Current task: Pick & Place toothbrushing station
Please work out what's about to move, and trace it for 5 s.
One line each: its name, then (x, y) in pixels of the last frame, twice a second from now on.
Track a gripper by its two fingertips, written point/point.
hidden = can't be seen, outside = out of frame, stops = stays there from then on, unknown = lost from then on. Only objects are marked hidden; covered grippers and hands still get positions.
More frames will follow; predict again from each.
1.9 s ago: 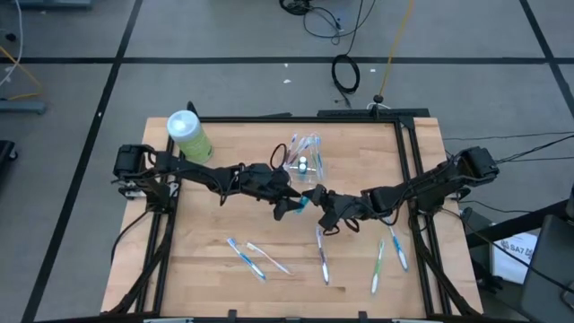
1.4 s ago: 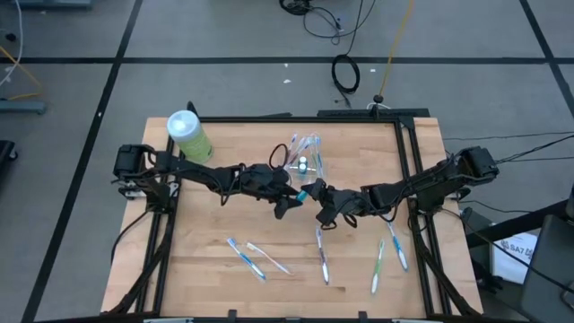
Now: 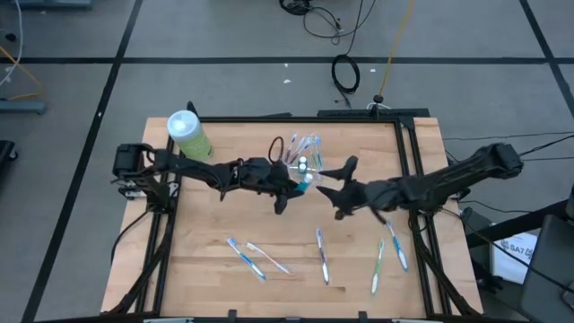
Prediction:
teal toothpaste tube with white cap: (303, 185) (305, 175) (304, 179) (304, 180) (304, 180) (304, 180) (304, 177) (306, 167) stops
robot's left gripper: (302, 189)/(303, 194) (307, 174)/(307, 181) (304, 180)/(304, 187) (304, 181)/(304, 188) (304, 182)/(304, 188) (303, 182)/(302, 189) (301, 179)/(301, 188) (289, 166)/(294, 180) stops
robot's right gripper: (317, 186)/(320, 173) (331, 189)/(331, 174) (317, 179)/(318, 166) (301, 184)/(302, 171) (300, 181)/(300, 174) (300, 180)/(300, 174) (299, 177)/(300, 172) (306, 158)/(308, 154) (306, 152)/(311, 150) stops

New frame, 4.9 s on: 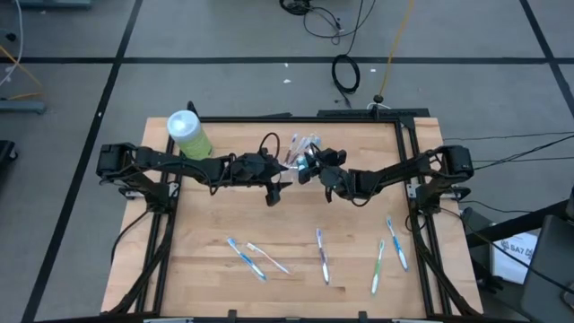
robot's right gripper: (306, 152)/(310, 150) (307, 153)/(311, 151) (305, 156)/(309, 154) (302, 161)/(309, 156) (302, 163)/(308, 157) (323, 209)/(327, 203) (389, 223)/(396, 220) (389, 229)/(396, 226) (391, 228)/(398, 225) (394, 224)/(396, 223) (379, 220)/(380, 219)

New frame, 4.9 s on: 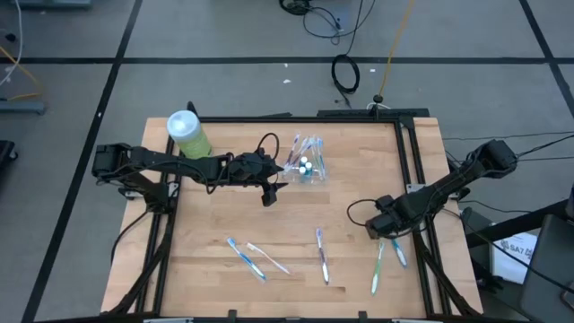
blue and white toothbrush: (396, 242) (346, 204) (328, 168) (322, 153) (318, 155) stops
robot's left gripper: (284, 170)/(287, 184) (283, 170)/(287, 184) (283, 170)/(287, 184) (283, 170)/(287, 184) (284, 170)/(287, 184) (283, 170)/(287, 184) (283, 171)/(287, 184) (282, 175)/(286, 188) (280, 210)/(281, 224) (256, 247)/(259, 259) (228, 249)/(239, 255)
robot's right gripper: (385, 224)/(386, 223) (339, 205)/(339, 204) (320, 162)/(321, 161) (320, 144)/(321, 143) (315, 153)/(315, 152) (316, 156)/(316, 155) (315, 156)/(319, 152) (320, 157)/(325, 152) (321, 161)/(325, 155) (318, 166)/(322, 160) (318, 166)/(322, 159)

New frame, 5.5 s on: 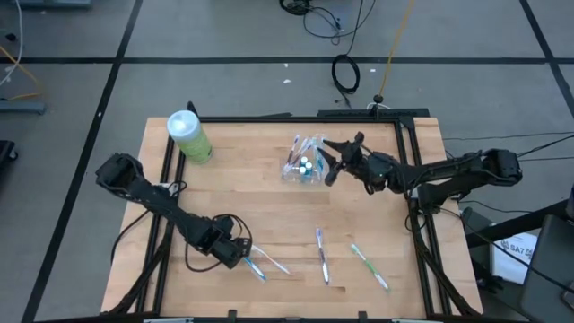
blue and white toothbrush: (247, 259) (244, 258) (239, 258) (231, 259) (228, 245) (244, 201) (274, 162) (288, 155) (295, 155) stops
robot's left gripper: (225, 247)/(238, 249) (224, 244)/(238, 244) (226, 242)/(232, 243) (225, 239)/(227, 239) (228, 231)/(229, 231) (244, 188)/(245, 189) (278, 152)/(280, 153) (298, 138)/(299, 138) (298, 146)/(299, 147) (295, 151)/(298, 153) (295, 155)/(298, 157)
robot's right gripper: (318, 148)/(323, 142) (320, 140)/(325, 134) (320, 140)/(325, 134) (320, 141)/(325, 135) (319, 142)/(324, 136) (319, 142)/(324, 136) (319, 150)/(324, 145) (317, 171)/(320, 165) (316, 178)/(319, 172) stops

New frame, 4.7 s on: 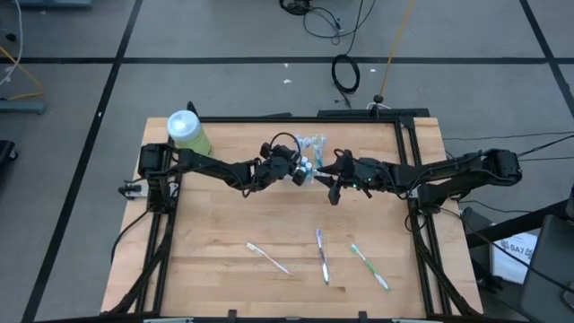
green and white toothbrush: (370, 267) (370, 267) (370, 267) (370, 267) (370, 267) (370, 267) (370, 267) (370, 267) (370, 268) (368, 265) (341, 230)
robot's left gripper: (296, 153)/(299, 155) (295, 156)/(298, 159) (293, 158)/(296, 161) (287, 157)/(290, 160) (282, 170)/(285, 173) (260, 173)/(262, 177) (255, 167)/(257, 171) (255, 164)/(258, 168) (256, 164)/(258, 168) (256, 164)/(258, 168) (248, 162)/(251, 166)
robot's right gripper: (314, 176)/(317, 170) (314, 175)/(316, 169) (314, 175)/(316, 169) (313, 174)/(315, 167) (313, 175)/(316, 168) (314, 206)/(315, 198) (323, 240)/(325, 234) (361, 254)/(366, 250) (359, 257)/(362, 251) (351, 253)/(353, 249) (340, 249)/(340, 248)

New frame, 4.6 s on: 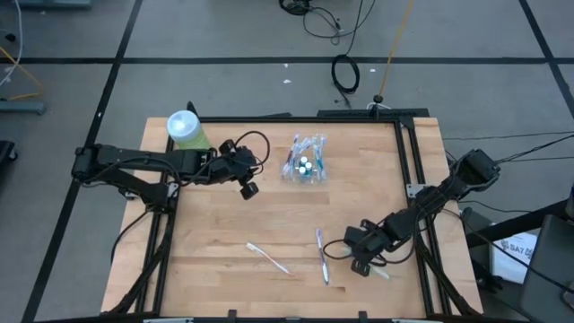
green and white toothbrush: (367, 264) (335, 221) (302, 179) (308, 156) (324, 151) (325, 153) (320, 157) stops
robot's left gripper: (256, 164)/(258, 168) (243, 161)/(246, 166) (239, 160)/(241, 164) (239, 172)/(242, 177) (241, 178)/(243, 183) (241, 177)/(244, 181) (241, 177)/(244, 181) (246, 187)/(248, 192) (257, 213)/(259, 218) (264, 243)/(264, 247) (260, 248)/(259, 255)
robot's right gripper: (351, 253)/(351, 250) (330, 245)/(330, 244) (292, 188)/(292, 188) (308, 145)/(309, 145) (327, 140)/(327, 139) (325, 151)/(326, 151) (322, 159)/(323, 158) (320, 156)/(324, 149) stops

